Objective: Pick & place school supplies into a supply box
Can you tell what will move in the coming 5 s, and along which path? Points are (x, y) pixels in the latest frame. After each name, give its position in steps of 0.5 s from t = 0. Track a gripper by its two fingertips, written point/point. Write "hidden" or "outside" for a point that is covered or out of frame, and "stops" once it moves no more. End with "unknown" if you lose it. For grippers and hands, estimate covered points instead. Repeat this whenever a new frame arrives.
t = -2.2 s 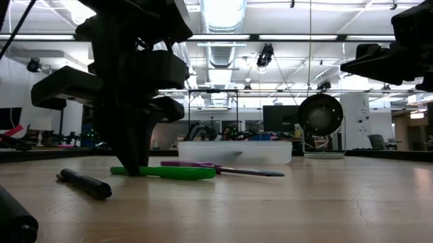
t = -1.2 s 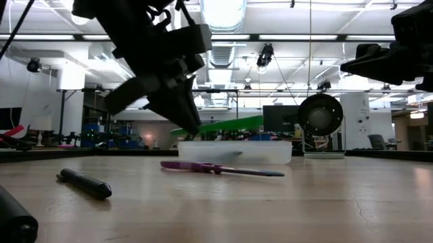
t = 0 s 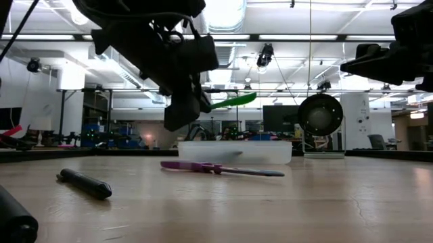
green pen: (225, 103) (231, 108) (235, 110) (238, 131) (240, 151) (241, 159) stops
robot's left gripper: (208, 107)/(208, 108) (213, 111)/(213, 111) (219, 114)/(220, 115) (219, 113)/(219, 117) (219, 113)/(219, 117) (223, 108)/(222, 112) (224, 95)/(224, 100) (222, 89)/(221, 94) (211, 85)/(209, 91) (172, 95)/(163, 98) (96, 94)/(78, 95)

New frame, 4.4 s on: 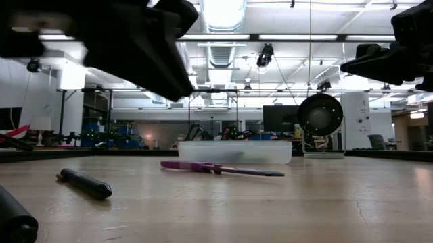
lavender pen: hidden hidden hidden hidden hidden hidden hidden hidden hidden (9, 89) (116, 82)
robot's left gripper: (186, 90)/(179, 93) (118, 99)/(103, 101) (9, 85)/outside outside outside outside outside outside outside outside (120, 81)/(118, 82)

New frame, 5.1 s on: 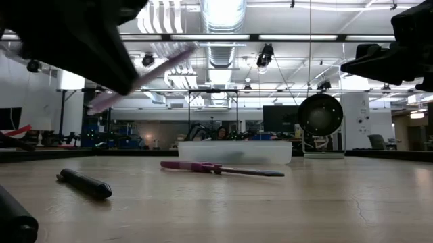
lavender pen: (142, 80) (183, 105) (207, 115) (220, 113) (231, 112) (234, 111) hidden hidden hidden hidden hidden
robot's left gripper: (135, 83)/(133, 84) (181, 107)/(180, 108) (213, 108)/(212, 109) (221, 114)/(220, 114) (228, 112)/(228, 112) (234, 110)/(233, 111) (234, 108)/(234, 111) (234, 109)/(234, 111) (234, 107)/(233, 113) (227, 111)/(225, 117) (213, 118)/(209, 123)

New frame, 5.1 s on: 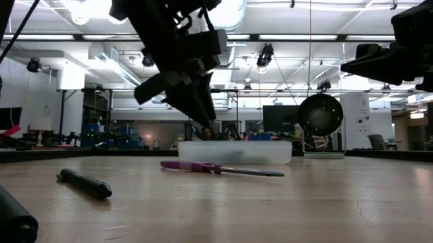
black pen: (85, 184) (85, 184) (85, 184) (85, 184) (85, 184) (85, 183) (89, 182) (103, 177) (153, 156) (202, 127) (226, 114)
robot's left gripper: (211, 118)/(206, 123) (195, 121)/(187, 127) (161, 133)/(149, 136) (105, 139)/(82, 140) (90, 140)/(63, 141) (95, 160)/(71, 162) (87, 180)/(64, 182) (81, 180)/(78, 181) (129, 160)/(127, 161) (196, 122)/(196, 123) (215, 117)/(214, 118)

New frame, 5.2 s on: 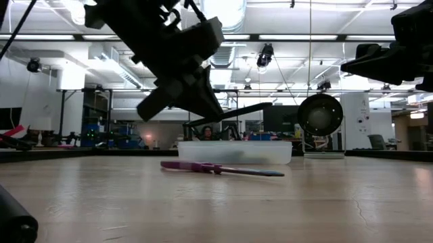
black pen: (228, 114) (236, 111) (237, 111) (237, 120) (236, 135) (235, 150) (234, 156) stops
robot's left gripper: (219, 116)/(219, 116) (228, 112)/(228, 113) (229, 112)/(229, 113) (232, 111)/(232, 112) (232, 110)/(232, 113) (233, 109)/(233, 111) (230, 113)/(230, 116) (219, 119)/(218, 121) (199, 127)/(196, 129) (132, 133)/(123, 134) (48, 128)/(29, 127)

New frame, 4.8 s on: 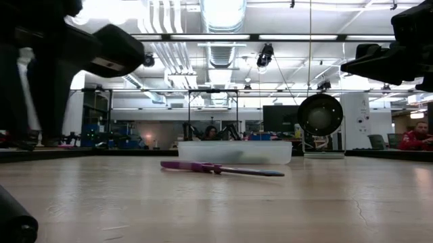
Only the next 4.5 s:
black marker: (9, 215) (9, 215) (9, 215) (26, 212) (44, 209) (44, 208) (97, 183) (148, 160) (190, 133) (227, 104)
robot's left gripper: (58, 130)/(41, 130) (12, 151)/outside (10, 161)/outside (20, 181)/outside (28, 194)/(8, 196) (20, 194)/(14, 195) (72, 171)/(69, 171) (122, 156)/(120, 157) (181, 127)/(180, 128) (215, 99)/(215, 100)

